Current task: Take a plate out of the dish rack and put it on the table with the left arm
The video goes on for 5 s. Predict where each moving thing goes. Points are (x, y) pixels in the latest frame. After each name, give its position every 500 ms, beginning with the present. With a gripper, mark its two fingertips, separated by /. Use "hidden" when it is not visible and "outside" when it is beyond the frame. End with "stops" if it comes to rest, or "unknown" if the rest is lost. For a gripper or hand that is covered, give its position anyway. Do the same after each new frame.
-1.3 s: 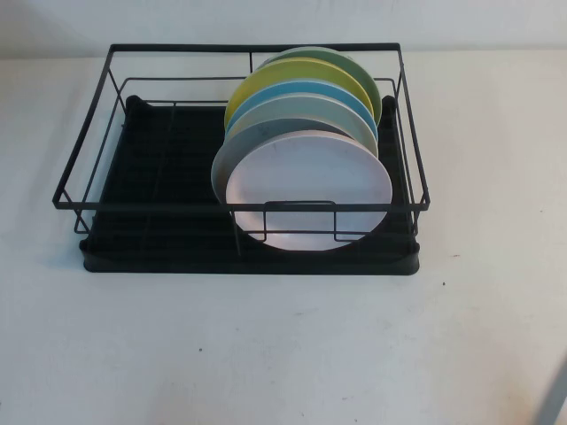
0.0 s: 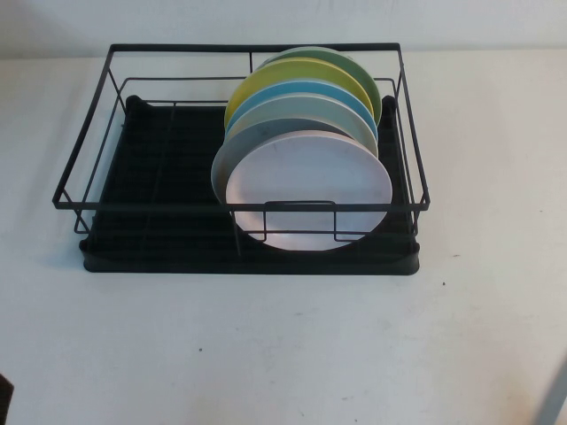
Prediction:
pale pink plate: (308, 190) (308, 190) (308, 190) (308, 190) (308, 190) (308, 190) (308, 190) (308, 190) (313, 179) (267, 121) (274, 147)
robot's left gripper: outside outside outside (73, 132)/(73, 132) (216, 125)/(216, 125) (250, 119)/(261, 152) (272, 133)/(282, 163) (289, 136)/(297, 165) (294, 130)/(296, 136) (229, 16)/(234, 21) (214, 93)/(219, 94)

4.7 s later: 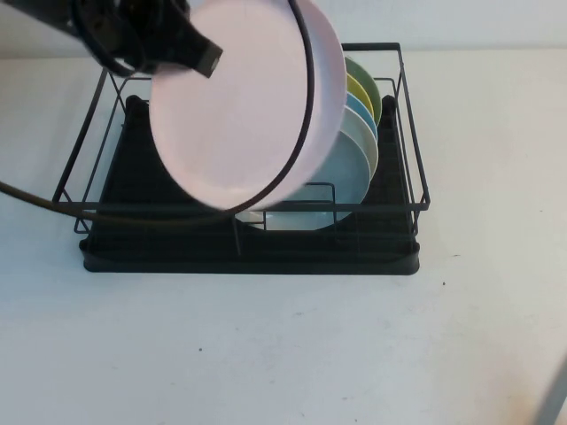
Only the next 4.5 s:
pale pink plate: (248, 97) (291, 180) (252, 346) (258, 355) (266, 355) (271, 352) stops
robot's left gripper: (185, 54)/(191, 58) (206, 161)/(209, 161) (188, 362)/(191, 360) (189, 371)/(192, 368) (202, 372)/(216, 359) (202, 355)/(219, 340) (180, 345)/(196, 337) (131, 282)/(132, 282) (33, 282)/(33, 282) outside

